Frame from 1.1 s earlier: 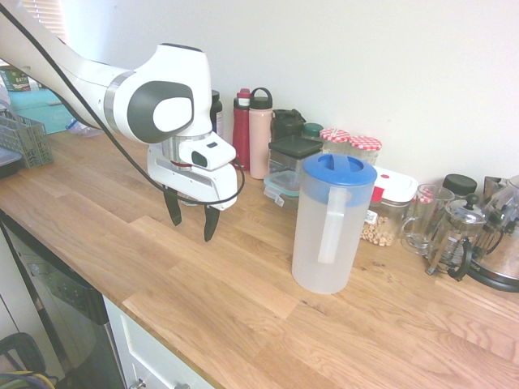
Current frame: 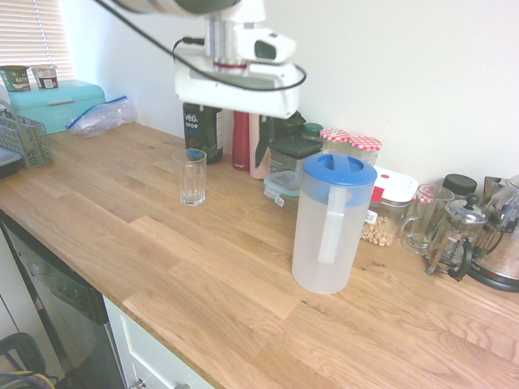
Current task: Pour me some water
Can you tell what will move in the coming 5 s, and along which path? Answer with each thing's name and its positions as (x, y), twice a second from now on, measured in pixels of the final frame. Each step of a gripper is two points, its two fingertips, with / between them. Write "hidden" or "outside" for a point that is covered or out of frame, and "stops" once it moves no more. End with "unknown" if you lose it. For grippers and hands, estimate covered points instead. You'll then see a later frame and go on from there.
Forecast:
translucent pitcher with blue lid: (331, 223) (331, 223) (331, 223) (331, 223) (330, 222) (326, 220) (317, 218) (308, 201) (271, 164) (236, 154) (227, 152)
gripper: (265, 159)/(222, 151) (338, 158)/(284, 149) (361, 200)/(306, 189) (358, 218)/(307, 208) (354, 216)/(310, 208) (338, 215)/(313, 210) (323, 218)/(317, 217) (318, 201)/(312, 200) (274, 150)/(268, 150) (241, 136)/(236, 136) (234, 132)/(229, 133)

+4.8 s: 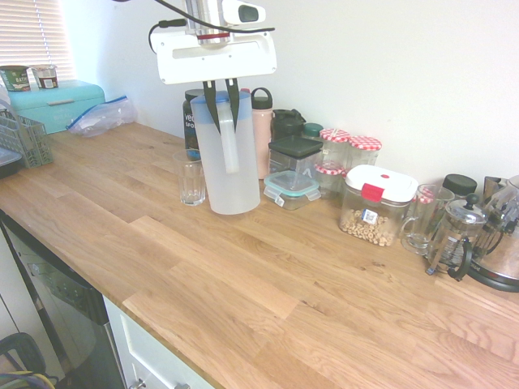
translucent pitcher with blue lid: (228, 151) (225, 154) (208, 161) (211, 167) (213, 172) (216, 171) (220, 171) (241, 171) (269, 171) (318, 192) (325, 204)
gripper: (231, 132)/(226, 133) (227, 124)/(222, 125) (211, 124)/(206, 126) (207, 130)/(203, 132) (211, 136)/(208, 138) (216, 136)/(212, 138) (218, 137)/(214, 139) (235, 133)/(230, 135) (279, 155)/(273, 155) (323, 190)/(317, 190) (325, 208)/(319, 207)

